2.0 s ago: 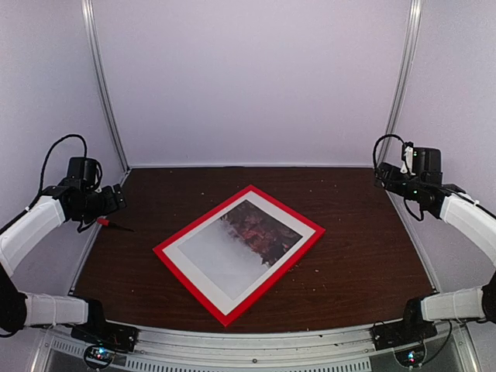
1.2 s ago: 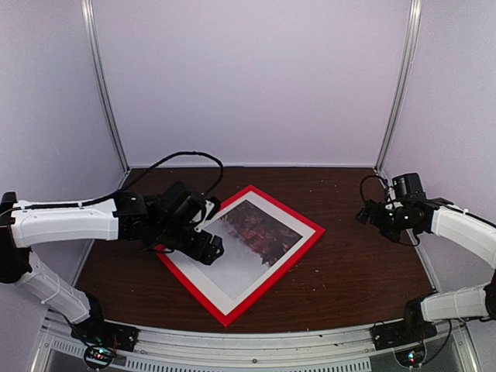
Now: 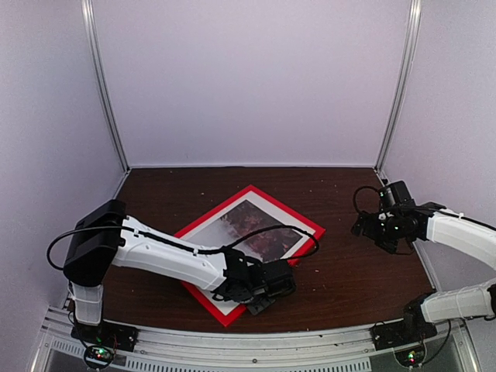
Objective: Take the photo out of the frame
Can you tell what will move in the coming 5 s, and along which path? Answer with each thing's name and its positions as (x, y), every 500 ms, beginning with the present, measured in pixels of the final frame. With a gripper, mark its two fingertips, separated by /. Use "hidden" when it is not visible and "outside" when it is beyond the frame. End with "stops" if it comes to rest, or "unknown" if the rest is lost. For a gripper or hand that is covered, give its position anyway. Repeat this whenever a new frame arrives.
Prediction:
red picture frame: (239, 246) (239, 246) (243, 246) (247, 245) (251, 244) (253, 237) (255, 230) (263, 224) (290, 206) (326, 177) (341, 162)
robot's left gripper: (254, 287)/(263, 299) (258, 289)/(262, 293) (260, 288)/(264, 292) (265, 284)/(269, 289) (269, 282)/(273, 286) (271, 275)/(275, 280) (273, 270)/(278, 274) (276, 262)/(285, 270) (265, 250)/(285, 268) (234, 231)/(256, 246) (184, 204)/(212, 216)
robot's right gripper: (352, 230)/(376, 243) (352, 235)/(377, 248) (347, 241)/(368, 258) (317, 246)/(335, 265) (295, 239)/(309, 258) (297, 234)/(304, 245) (299, 222)/(302, 227) (304, 211)/(307, 215) (326, 189)/(330, 192) (360, 158)/(366, 159) (365, 145)/(372, 143)

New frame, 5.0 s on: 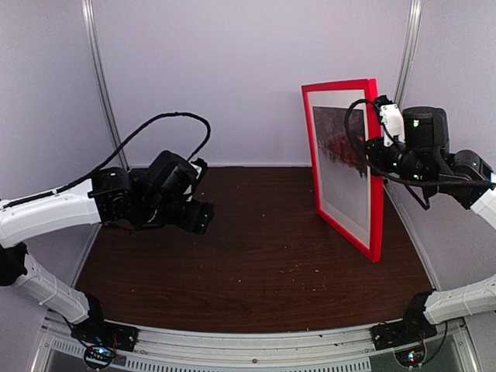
red picture frame: (341, 162) (321, 177) (298, 203) (277, 227) (268, 240) (266, 249) stops
robot's left gripper: (184, 204)/(212, 216) (145, 194)/(174, 192) (131, 193)/(155, 174) (125, 216)/(146, 197) (140, 238)/(159, 221) (144, 243)/(163, 228) (143, 245)/(163, 232) (125, 242)/(148, 234) (97, 235)/(120, 225) (105, 236)/(121, 225) (109, 228)/(120, 218)
robot's right gripper: (365, 145)/(372, 143) (319, 171)/(325, 166) (284, 212)/(287, 205) (262, 251)/(262, 244) (244, 271)/(244, 265) (241, 297)/(242, 285) (236, 305)/(238, 289) (241, 315)/(244, 291) (254, 315)/(263, 284) (266, 305)/(280, 277) (265, 305)/(279, 278)

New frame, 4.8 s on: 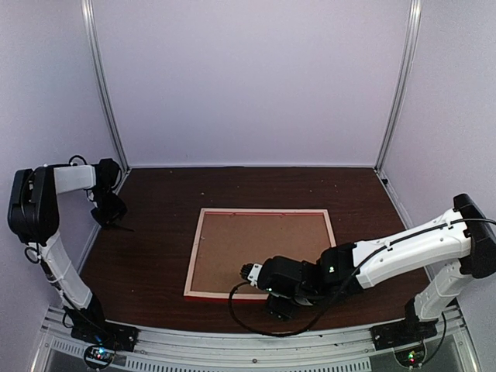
red-handled screwdriver: (112, 225) (112, 225) (113, 224) (115, 223) (127, 220) (174, 206) (222, 220) (254, 240) (267, 250) (272, 255) (273, 257)
robot's left gripper: (108, 229)/(119, 219) (110, 227)/(120, 218) (115, 227)/(120, 223) (118, 225)/(119, 224) (133, 225)/(134, 224) (171, 210)/(172, 209) (218, 226)/(219, 227) (248, 248)/(248, 250) (261, 257)/(261, 259) (266, 259)/(266, 261) (266, 261)/(266, 263)
robot's right gripper: (266, 306)/(280, 278) (266, 305)/(280, 278) (268, 307)/(281, 281) (269, 306)/(282, 280) (271, 286)/(289, 262) (291, 253)/(315, 234) (300, 247)/(323, 240) (293, 230)/(310, 244) (273, 235)/(286, 250) (268, 250)/(276, 257) (267, 253)/(272, 258)

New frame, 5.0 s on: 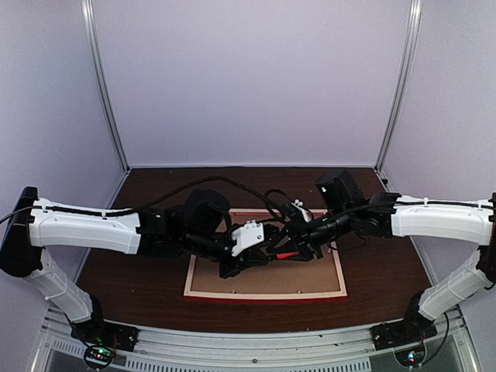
red-handled screwdriver: (273, 257) (272, 254) (272, 253) (273, 253) (274, 253) (276, 252) (277, 253) (277, 254) (279, 253) (294, 244) (299, 230)
robot's left gripper: (266, 261)/(266, 263) (266, 260)/(266, 262) (266, 258)/(266, 260) (267, 261)/(267, 263) (268, 259)/(268, 261) (269, 260)/(269, 262) (270, 261)/(271, 263) (270, 261)/(271, 263) (270, 260)/(270, 262) (244, 238)/(252, 256) (178, 223)/(205, 238)
robot's right gripper: (267, 253)/(272, 258) (265, 257)/(272, 263) (265, 257)/(273, 263) (268, 257)/(275, 263) (269, 254)/(275, 259) (271, 255)/(276, 258) (270, 257)/(276, 261) (271, 259)/(275, 261) (272, 259)/(275, 261) (291, 243)/(295, 243) (297, 228)/(302, 228)

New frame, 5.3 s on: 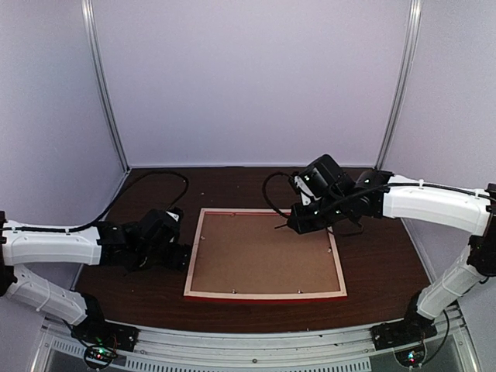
red picture frame: (264, 251) (264, 251) (265, 252) (272, 256) (281, 263) stops
red-handled screwdriver: (298, 221) (297, 223) (300, 224) (301, 224) (293, 225) (270, 225) (255, 229) (246, 233) (241, 233) (241, 230) (244, 229)
robot's left gripper: (165, 245)/(190, 254) (173, 263)/(195, 269) (187, 265)/(197, 267) (197, 266)/(202, 267) (200, 268)/(208, 271) (192, 269)/(207, 273) (200, 269)/(208, 271) stops
robot's right gripper: (289, 224)/(294, 223) (288, 226)/(293, 225) (291, 227)/(296, 226) (294, 228)/(299, 227) (287, 229)/(291, 227) (261, 228)/(266, 227) (246, 233)/(250, 231) (240, 238)/(244, 236) (232, 237)/(237, 236) (236, 233)/(240, 232) (235, 234)/(240, 233)

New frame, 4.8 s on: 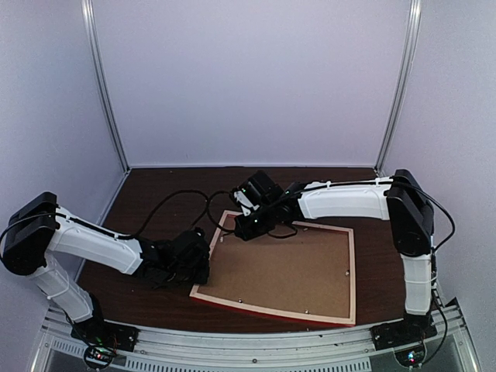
red picture frame: (281, 263) (281, 263) (281, 263) (281, 263) (281, 263) (279, 264) (277, 264) (277, 264) (275, 264) (270, 263) (261, 266)
red-handled screwdriver: (243, 229) (244, 229) (244, 230) (245, 231) (246, 232) (257, 216) (275, 203) (293, 210) (301, 214) (301, 214) (272, 213)
robot's left gripper: (202, 269)/(206, 270) (202, 269)/(206, 270) (202, 269)/(206, 270) (202, 269)/(206, 270) (202, 269)/(206, 270) (193, 268)/(202, 270) (177, 247)/(193, 249) (192, 224)/(209, 226) (206, 233)/(216, 234) (204, 234)/(208, 235) (190, 242)/(195, 242)
robot's right gripper: (237, 234)/(241, 232) (234, 234)/(238, 233) (234, 236)/(238, 235) (238, 239)/(242, 238) (238, 239)/(243, 238) (246, 225)/(251, 224) (267, 207)/(272, 205) (289, 210)/(294, 208) (292, 212)/(297, 211) (292, 213)/(297, 211) (268, 217)/(273, 215)

